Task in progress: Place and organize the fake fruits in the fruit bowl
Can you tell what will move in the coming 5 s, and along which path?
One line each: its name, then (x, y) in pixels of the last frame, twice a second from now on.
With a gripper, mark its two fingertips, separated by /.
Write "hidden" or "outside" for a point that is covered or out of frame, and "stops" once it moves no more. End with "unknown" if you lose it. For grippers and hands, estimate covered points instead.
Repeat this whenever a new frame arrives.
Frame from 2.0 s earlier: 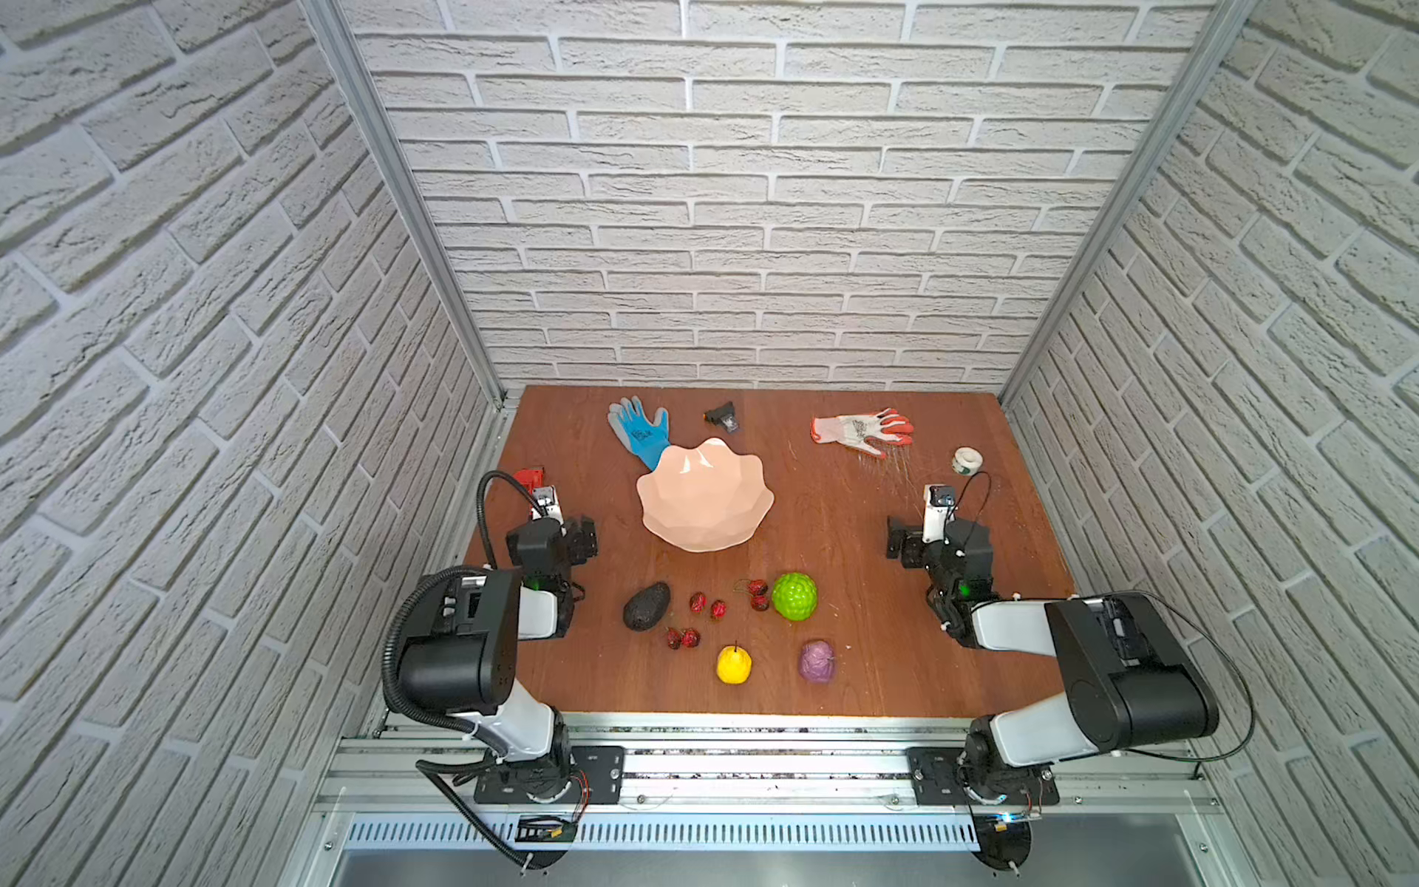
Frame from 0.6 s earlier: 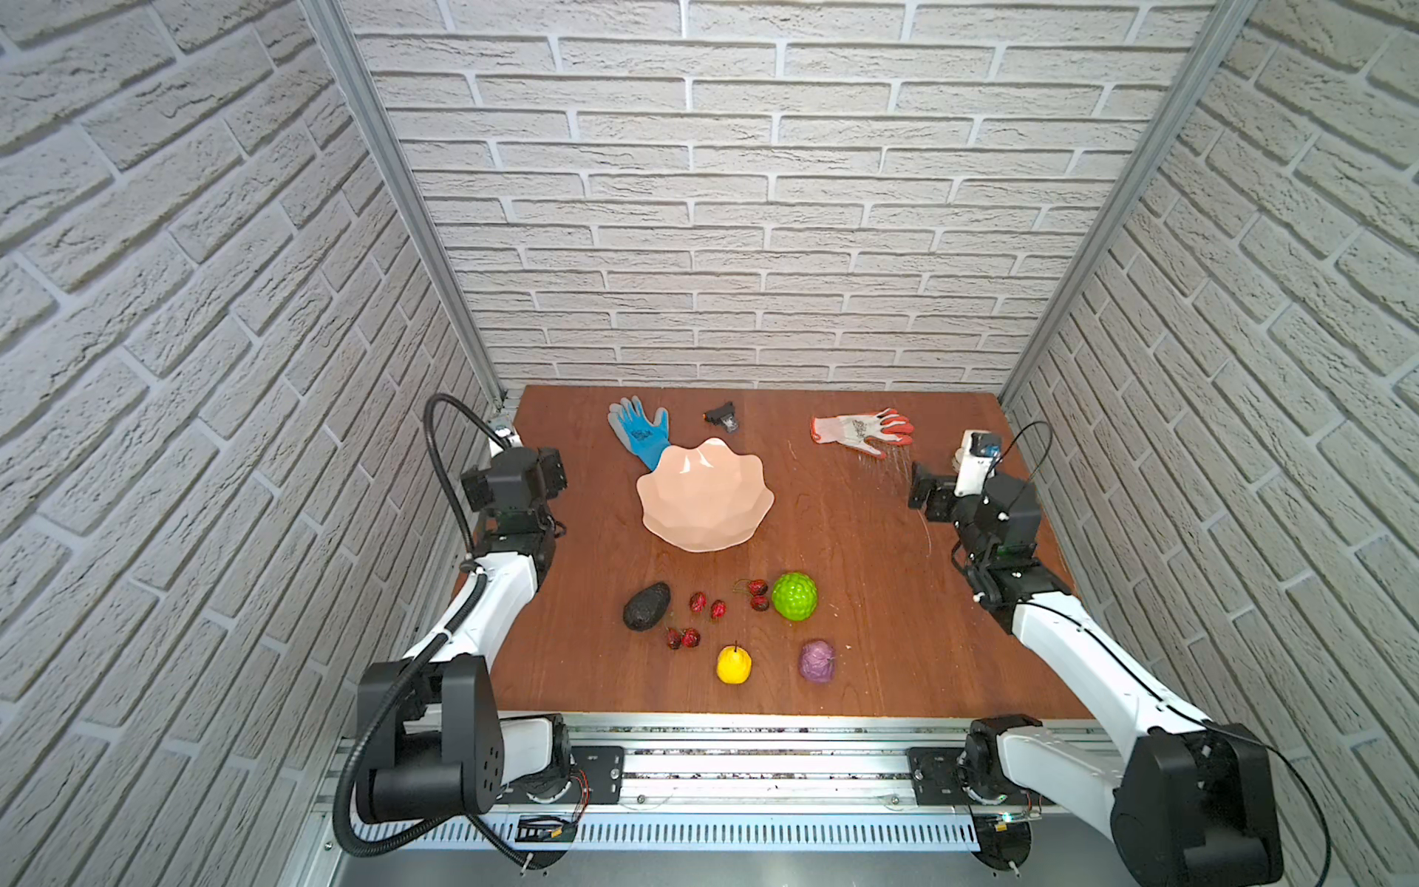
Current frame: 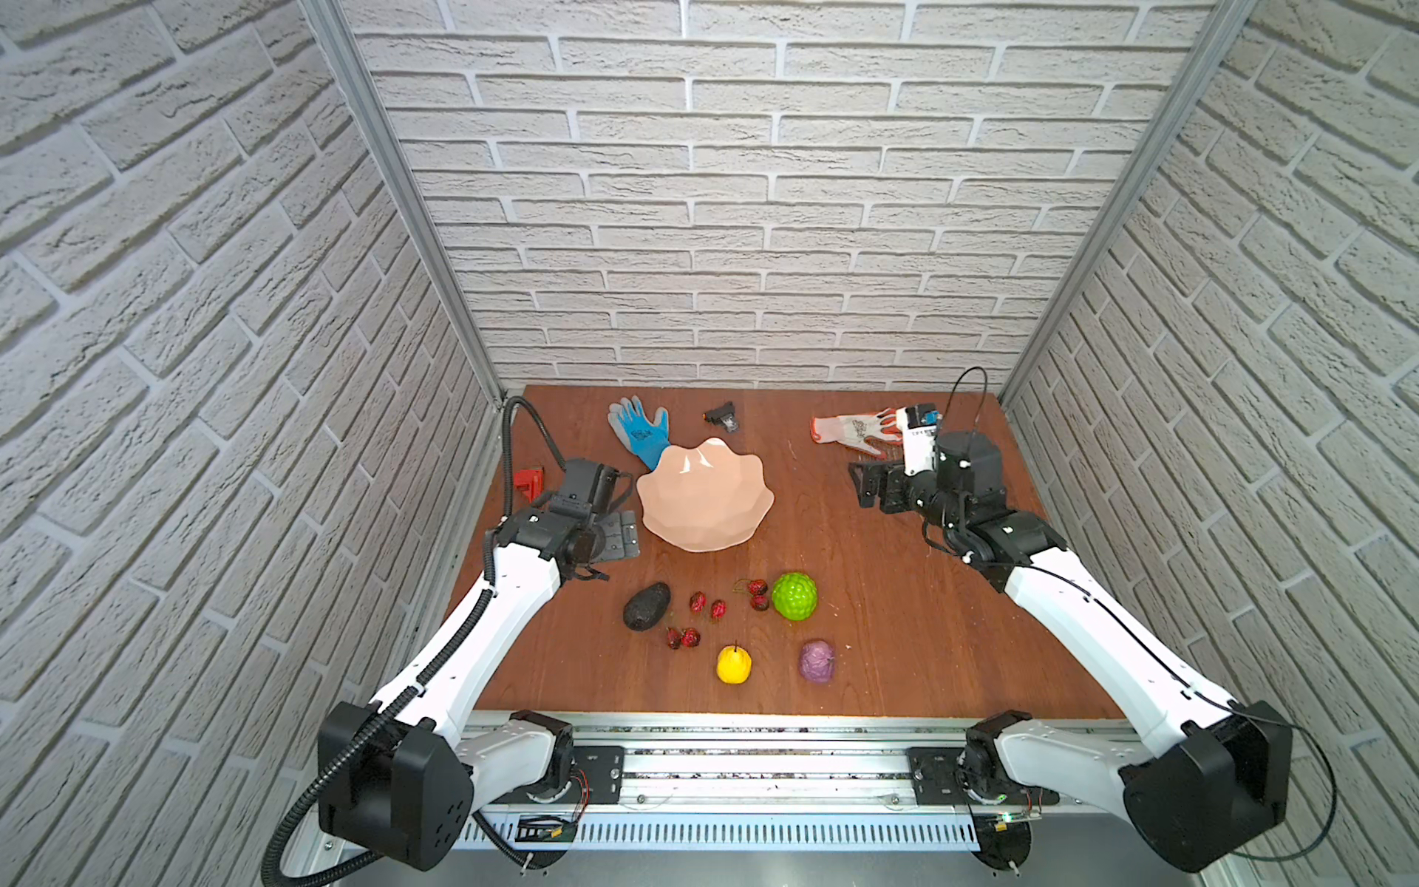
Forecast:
dark avocado: (645, 605) (645, 605) (645, 605) (644, 606) (640, 609) (636, 602) (636, 558) (661, 491) (675, 479) (679, 486) (682, 489)
left gripper: (634, 514)/(639, 552) (636, 569)/(663, 589) (630, 593)/(671, 607) (624, 602)/(667, 615) (622, 606)/(660, 618) (618, 600)/(655, 610) (618, 554)/(656, 561) (645, 490)/(681, 498) (661, 479)/(695, 488) (666, 484)/(699, 494) (668, 487)/(705, 498)
right gripper: (851, 468)/(860, 506) (809, 478)/(822, 513) (797, 481)/(810, 514) (793, 480)/(808, 514) (790, 478)/(806, 511) (789, 475)/(805, 509) (788, 475)/(803, 508) (784, 478)/(801, 509) (785, 486)/(804, 517) stops

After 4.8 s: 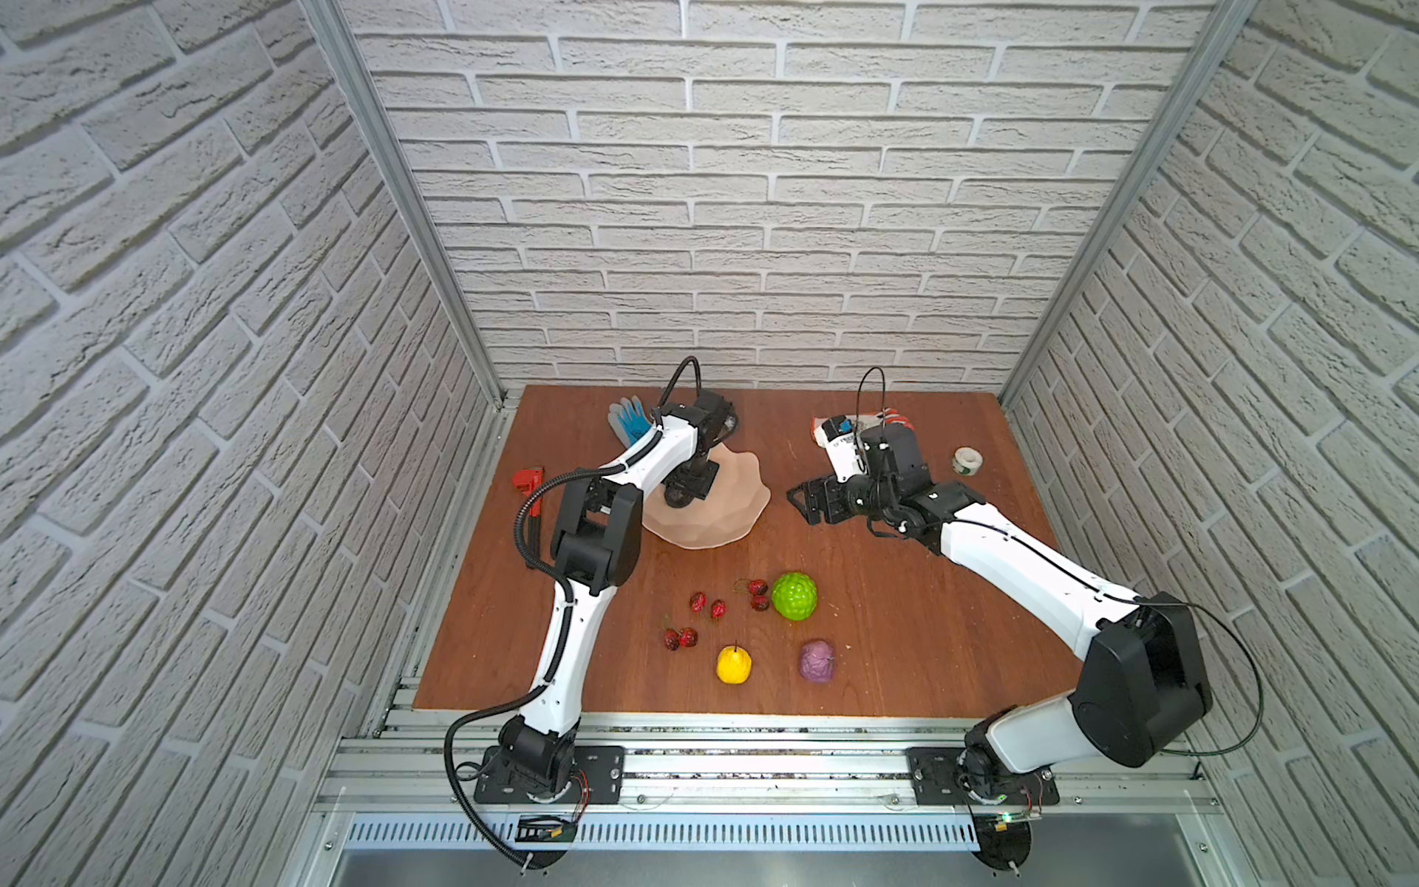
bumpy green fruit: (794, 594) (794, 594) (794, 594) (794, 594) (794, 594) (796, 594) (799, 594) (800, 594) hidden hidden (746, 478)
left gripper: (667, 486)/(701, 497) (670, 490)/(714, 501) (671, 479)/(710, 491) (680, 473)/(699, 496) (684, 474)/(677, 512) (663, 473)/(659, 513) (660, 475)/(655, 514) (656, 475)/(652, 514) (649, 476)/(648, 513) (641, 477)/(642, 512) (632, 483)/(635, 518)
right gripper: (787, 492)/(807, 523) (787, 495)/(809, 526) (790, 502)/(811, 531) (786, 531)/(806, 560) (773, 574)/(795, 605) (766, 583)/(788, 612) (769, 587)/(790, 615) (774, 582)/(794, 609) (774, 559)/(794, 587) (764, 526)/(784, 554) (730, 485)/(750, 511)

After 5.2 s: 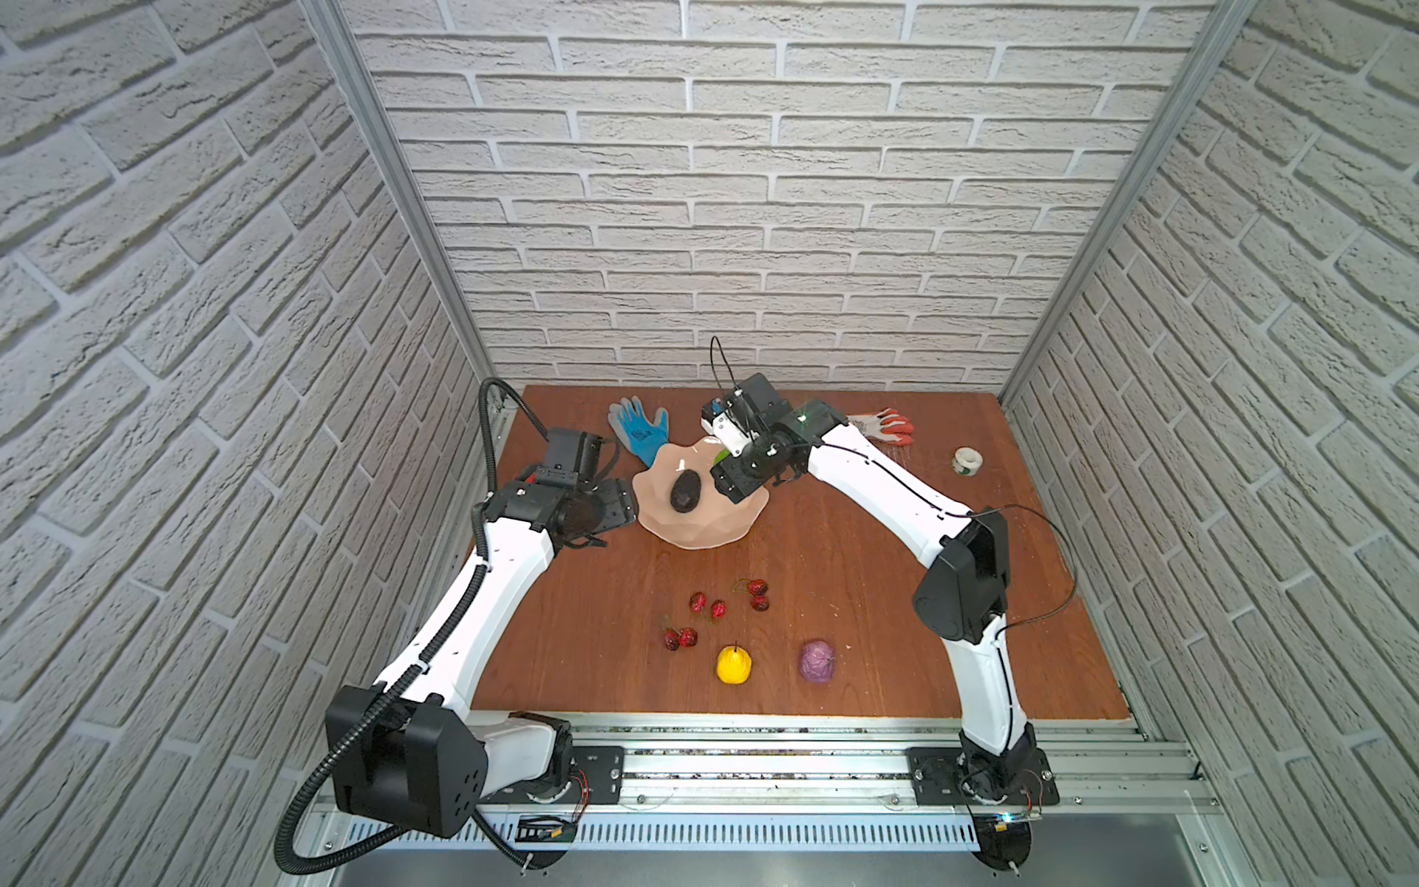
left gripper: (630, 488)/(634, 523) (623, 500)/(628, 536) (623, 501)/(627, 537) (624, 501)/(628, 537) (626, 501)/(631, 537) (630, 501)/(635, 537) (636, 496)/(642, 532) (647, 493)/(654, 531) (690, 553)/(691, 591) (735, 610)/(726, 646) (759, 644)/(740, 677)
right gripper: (714, 475)/(734, 501) (702, 481)/(721, 507) (698, 486)/(718, 511) (698, 490)/(719, 514) (698, 494)/(721, 519) (697, 493)/(721, 519) (702, 487)/(726, 514) (714, 488)/(736, 515) (750, 539)/(773, 567) (773, 563)/(794, 592) (792, 571)/(810, 600)

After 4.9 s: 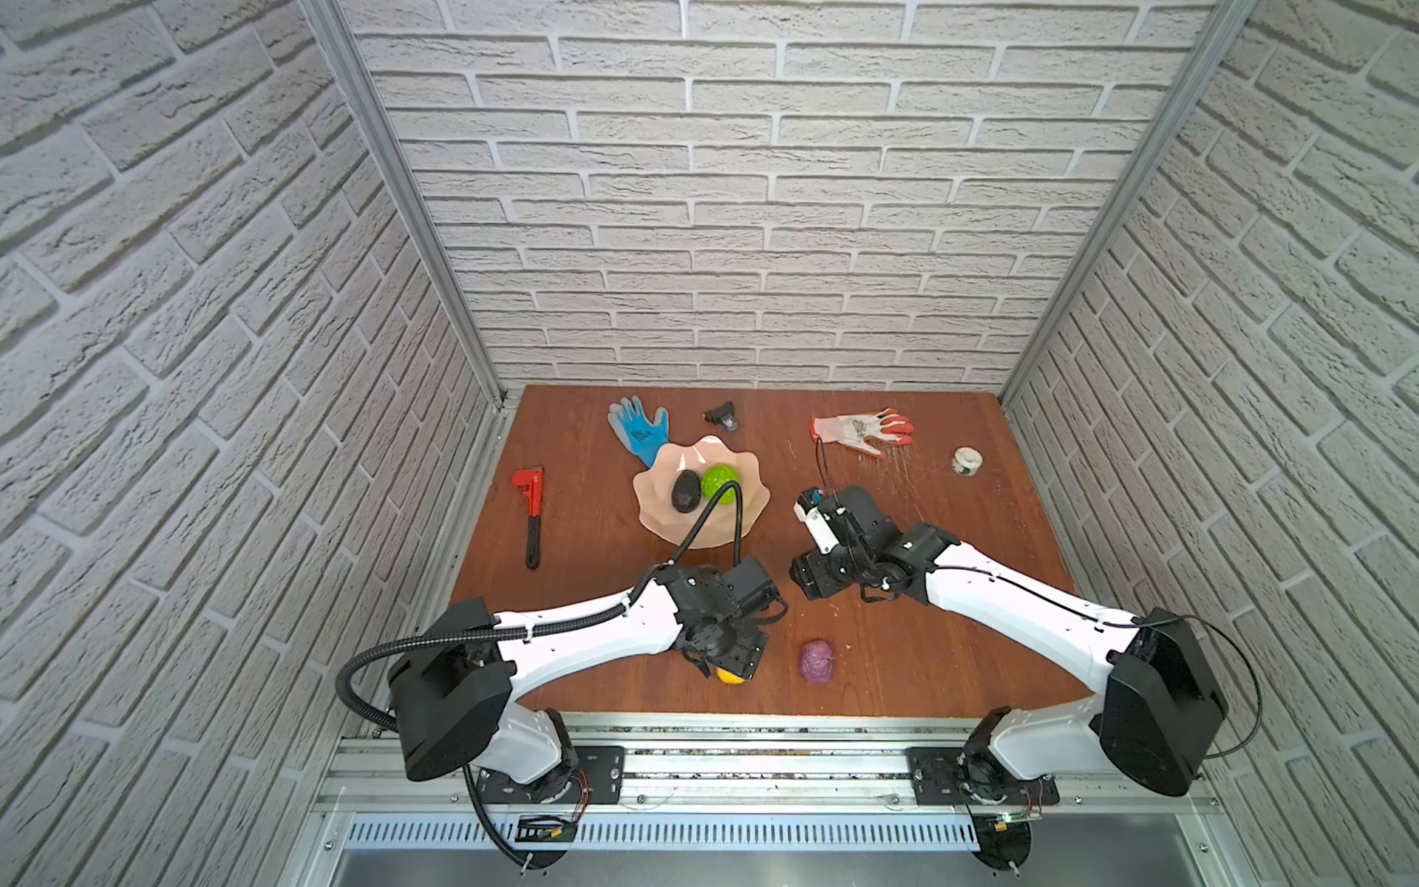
yellow fruit: (734, 663) hidden hidden hidden hidden (670, 526) (677, 518) stops
left gripper: (760, 643)/(741, 676) (751, 646)/(736, 681) (746, 649)/(733, 680) (741, 646)/(728, 676) (711, 582)/(699, 613) (681, 508)/(667, 537) (691, 508)/(667, 526) (695, 508)/(666, 521) (694, 508)/(665, 521) (702, 508)/(661, 519) (703, 482)/(675, 508)

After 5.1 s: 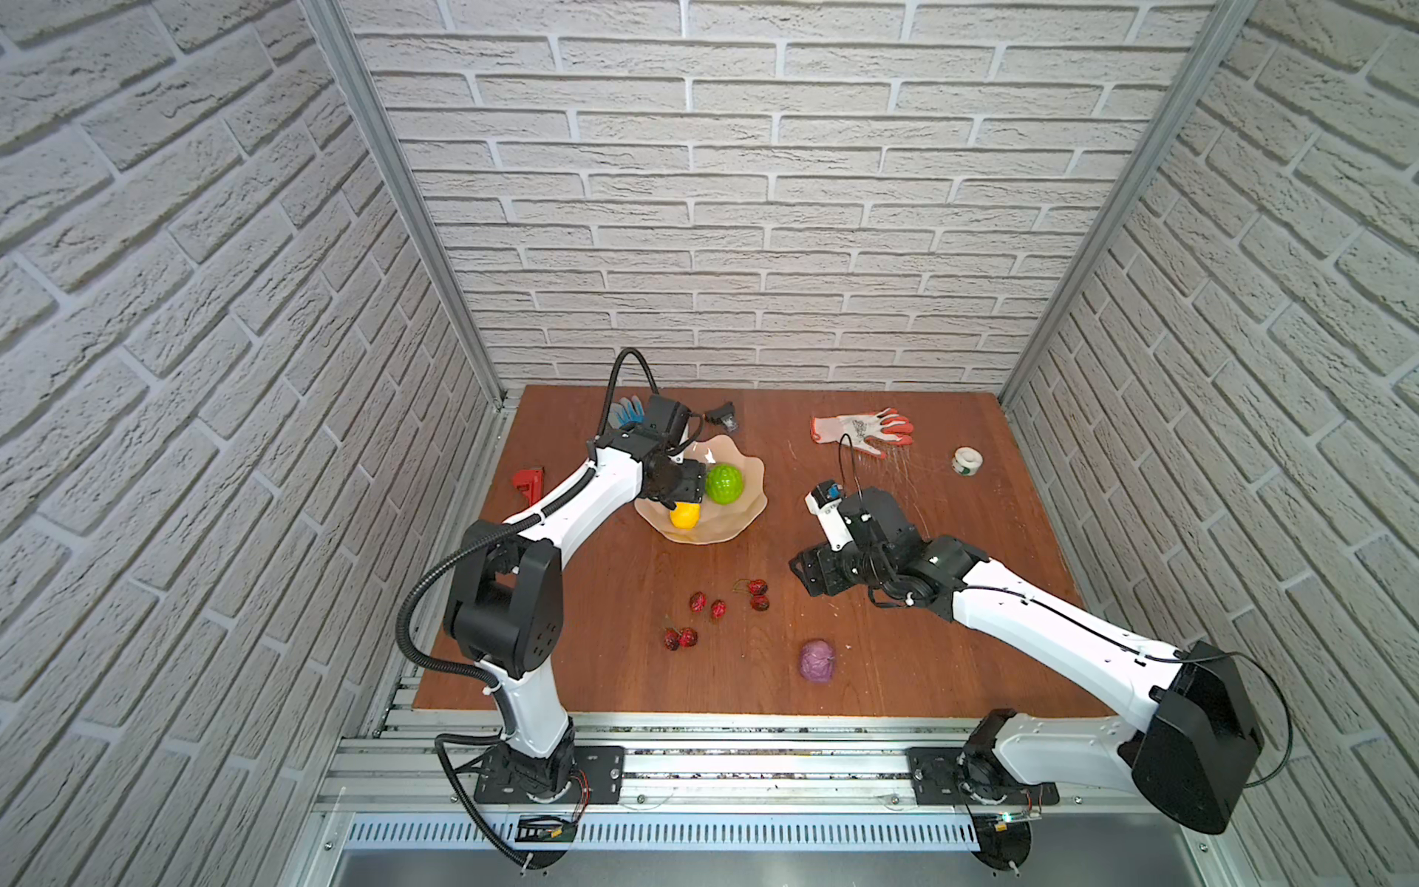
left gripper: (703, 477)/(678, 506) (681, 506)/(676, 543) (663, 526)/(663, 563) (661, 527)/(661, 564) (659, 528)/(659, 565) (658, 529)/(658, 567) (653, 537)/(653, 575) (627, 550)/(632, 585) (616, 561)/(621, 597) stops
right gripper: (792, 563)/(812, 594) (796, 585)/(816, 614) (804, 644)/(828, 675) (799, 651)/(821, 681) (794, 658)/(814, 687) (785, 645)/(805, 674) (733, 577)/(755, 604) (692, 523)/(712, 548) (694, 518)/(712, 542) stops

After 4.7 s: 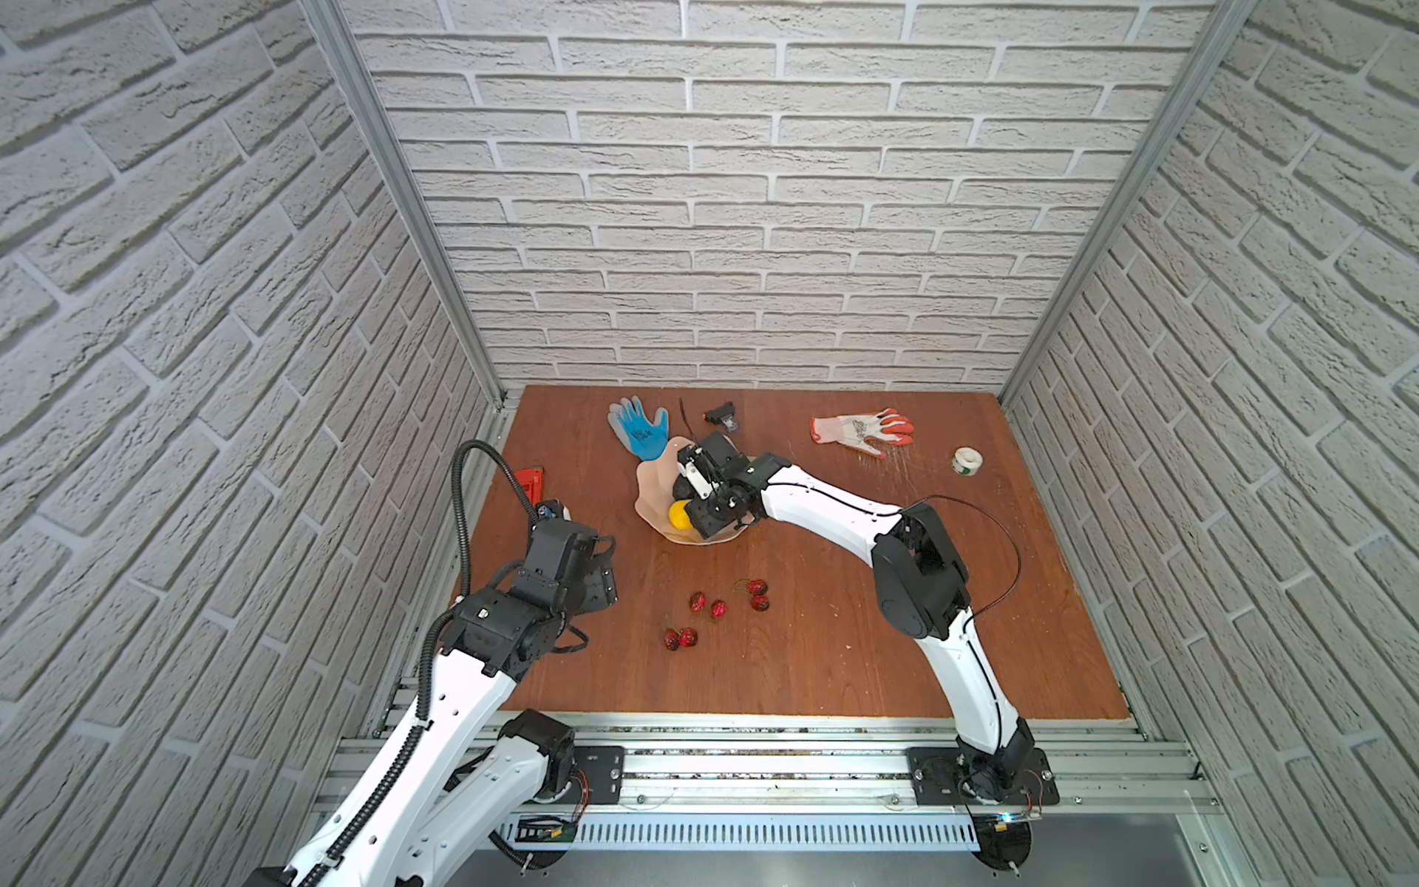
left gripper: (610, 568)/(614, 603) (612, 566)/(617, 602) (627, 563)/(631, 600) (651, 568)/(655, 607) (664, 588)/(663, 624) (676, 608)/(671, 641) (681, 620)/(674, 648) (681, 622)/(674, 646) (683, 612)/(676, 638) stops
right gripper: (689, 512)/(707, 537) (687, 511)/(706, 538) (695, 505)/(717, 534) (716, 507)/(740, 536) (724, 524)/(747, 553) (731, 541)/(753, 570) (734, 548)/(756, 577) stops

